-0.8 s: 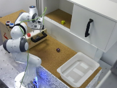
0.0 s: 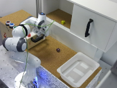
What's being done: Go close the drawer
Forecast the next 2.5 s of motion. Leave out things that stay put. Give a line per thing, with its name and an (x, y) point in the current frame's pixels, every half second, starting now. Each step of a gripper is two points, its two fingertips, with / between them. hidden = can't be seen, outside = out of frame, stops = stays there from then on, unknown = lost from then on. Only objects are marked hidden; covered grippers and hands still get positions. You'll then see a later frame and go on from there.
wooden drawer with black handle: (34, 37) (34, 37) (34, 37) (31, 35) (29, 34) (26, 32)
gripper: (45, 37)/(40, 33) (45, 39)/(40, 35) (43, 39)/(40, 36) (42, 38)/(41, 37) (41, 37)/(40, 36) (38, 35)/(36, 35)

